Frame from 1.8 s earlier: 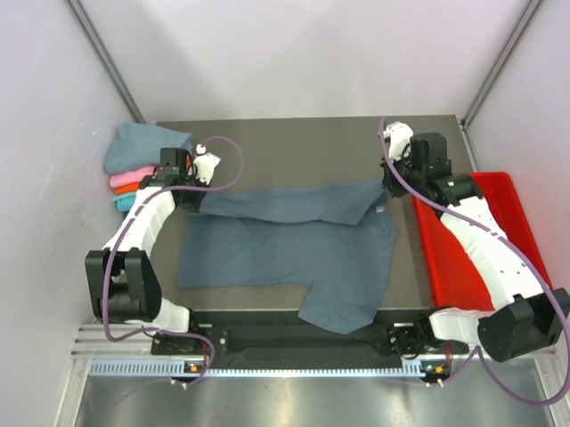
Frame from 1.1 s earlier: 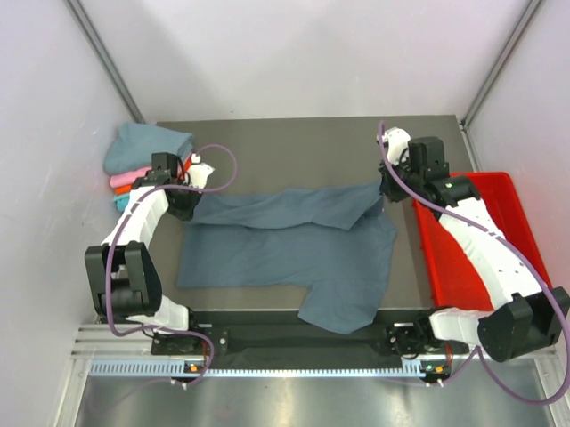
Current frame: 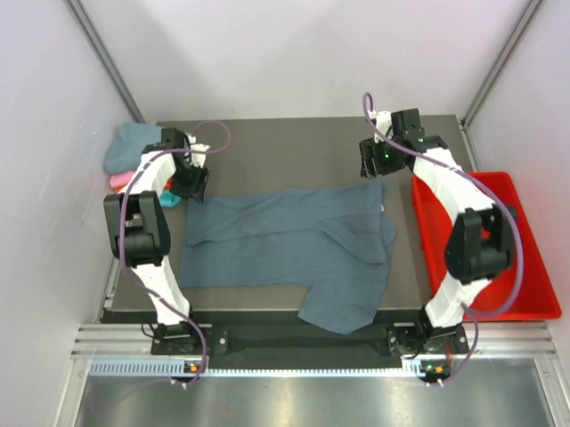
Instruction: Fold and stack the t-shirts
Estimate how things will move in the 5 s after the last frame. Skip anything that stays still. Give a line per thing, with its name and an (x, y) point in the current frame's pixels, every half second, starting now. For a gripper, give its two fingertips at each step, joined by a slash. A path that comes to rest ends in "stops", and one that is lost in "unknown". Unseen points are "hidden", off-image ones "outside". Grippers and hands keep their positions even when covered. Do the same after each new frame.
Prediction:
grey-blue t-shirt: (296, 250) (296, 250) (296, 250) (296, 249) (297, 231) (296, 213) (295, 207) stops
robot's left gripper: (189, 199)/(202, 202) (190, 192)/(203, 194) (188, 198)/(201, 200) (194, 202)/(194, 202) (196, 184)/(196, 184) (201, 154)/(203, 155) (187, 140)/(199, 142) (192, 183)/(203, 184) (194, 190)/(202, 189) (200, 189)/(200, 189) (197, 189)/(197, 189)
robot's right gripper: (363, 174)/(380, 169) (369, 176)/(385, 173) (374, 188)/(388, 187) (378, 189)/(379, 189) (386, 172)/(386, 172) (383, 162)/(383, 162) (383, 143)/(398, 139) (342, 150)/(356, 139) (340, 171)/(354, 161) (338, 179)/(351, 168) (334, 202)/(346, 191)

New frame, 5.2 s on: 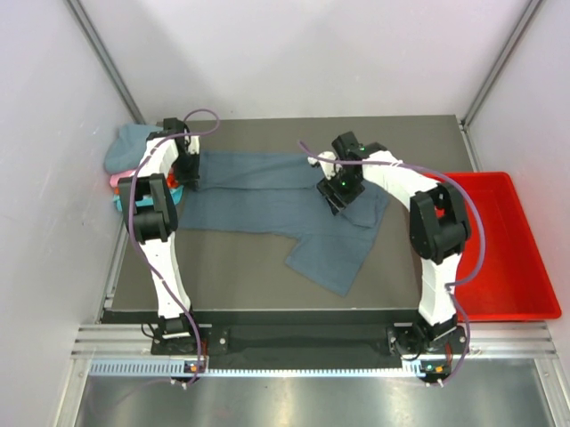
robot's right gripper: (335, 213)/(346, 203) (337, 217)/(345, 205) (346, 212)/(347, 211) (356, 176)/(356, 176) (357, 171)/(363, 164) (337, 186)/(341, 181) (338, 196)/(342, 191) (340, 194)/(341, 192) (338, 191)/(338, 191) (320, 210)/(322, 207) (354, 192)/(358, 188)

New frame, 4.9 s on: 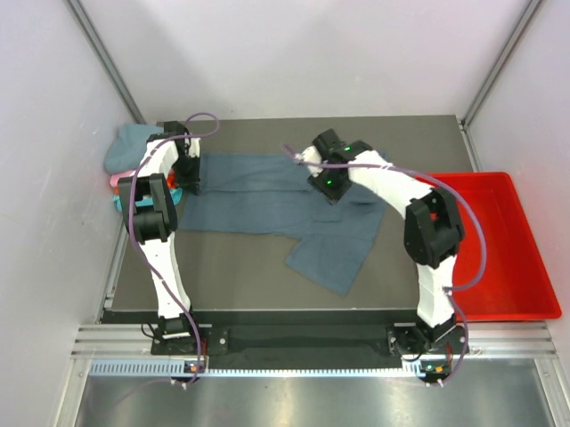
robot's left gripper: (198, 193)/(198, 193) (197, 193)/(198, 193) (198, 194)/(199, 194) (197, 194)/(198, 194) (197, 194)/(198, 194) (197, 194)/(198, 194) (197, 194)/(198, 194) (186, 176)/(199, 177) (183, 175)/(196, 175) (185, 180)/(198, 181) (185, 181)/(197, 182)
robot's right gripper: (333, 202)/(339, 196) (366, 207)/(369, 206) (367, 212)/(371, 211) (369, 207)/(373, 206) (371, 209)/(371, 209) (376, 208)/(376, 208) (372, 221)/(380, 220) (373, 177)/(386, 174) (375, 173)/(388, 170) (382, 164)/(385, 164) (385, 151)/(385, 151)

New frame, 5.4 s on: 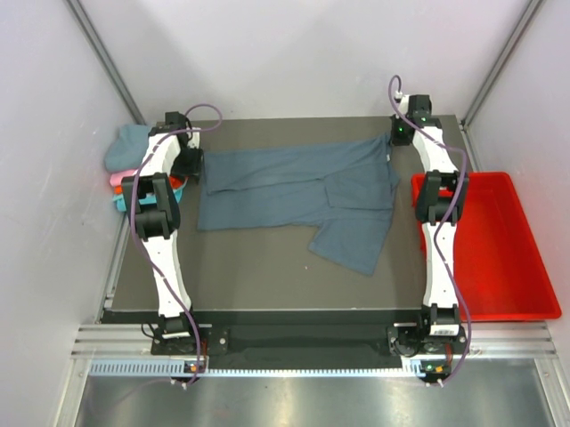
grey-blue t-shirt: (308, 196) (308, 196) (307, 193) (305, 190) (304, 185) stops
robot's left gripper: (185, 182)/(198, 183) (202, 176)/(214, 176) (209, 173)/(209, 173) (209, 163)/(209, 163) (210, 157)/(210, 157) (196, 153)/(215, 154) (189, 183)/(207, 185) (182, 194)/(200, 194) (181, 194)/(199, 194) (177, 195)/(195, 194) (176, 195)/(194, 194)
robot's right gripper: (391, 144)/(391, 144) (388, 145)/(388, 145) (384, 146)/(384, 146) (386, 144)/(386, 144) (386, 140)/(386, 140) (382, 136)/(406, 133) (364, 199)/(373, 184) (367, 270)/(366, 254) (361, 272)/(359, 258) (359, 271)/(357, 259) (357, 265)/(357, 261)

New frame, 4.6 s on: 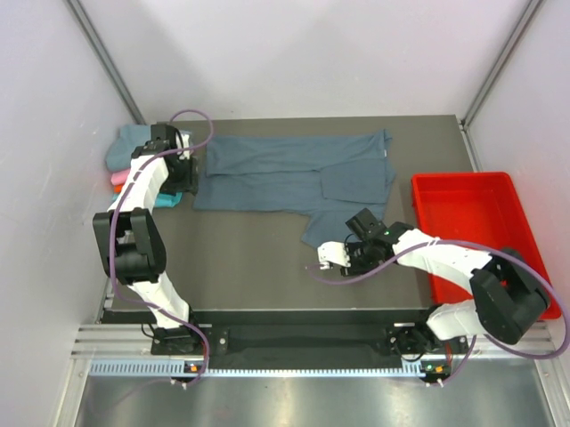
grey-blue t-shirt: (304, 184) (304, 184) (303, 183) (303, 182) (302, 181) (302, 181) (301, 180) (299, 179) (298, 176) (294, 172) (296, 166)
robot's left gripper: (177, 195)/(195, 194) (176, 195)/(194, 194) (178, 207)/(196, 204) (186, 209)/(199, 206) (189, 207)/(199, 204) (195, 206)/(198, 205) (199, 208)/(199, 208) (197, 205)/(197, 205) (197, 197)/(197, 197) (202, 190)/(202, 190) (207, 173)/(207, 173)
robot's right gripper: (359, 270)/(357, 259) (357, 263)/(357, 261) (354, 240)/(354, 240) (354, 234)/(354, 234) (357, 230)/(357, 230) (359, 229)/(359, 229) (363, 226)/(363, 226) (373, 207)/(373, 207) (379, 174)/(379, 174) (370, 148)/(370, 148) (369, 119)/(369, 119)

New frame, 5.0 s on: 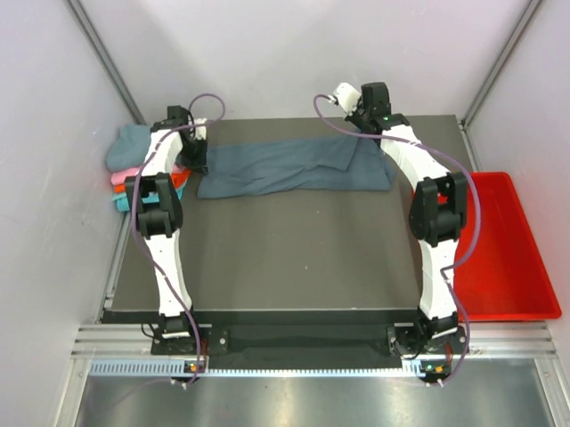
robot's left gripper: (208, 173)/(208, 173) (206, 166)/(206, 166) (190, 172)/(207, 173) (187, 173)/(208, 174) (198, 193)/(213, 193) (199, 194)/(214, 194) (199, 194)/(214, 194) (201, 193)/(216, 195) (197, 185)/(219, 188) (188, 181)/(207, 181) (193, 191)/(204, 191)
robot's right gripper: (369, 119)/(369, 119) (368, 125)/(368, 125) (366, 133)/(378, 119) (357, 148)/(371, 136) (344, 169)/(356, 161) (343, 173)/(351, 168) (343, 163)/(343, 163) (315, 148)/(324, 142) (324, 148)/(339, 140) (353, 159)/(370, 154) (363, 177)/(381, 173)

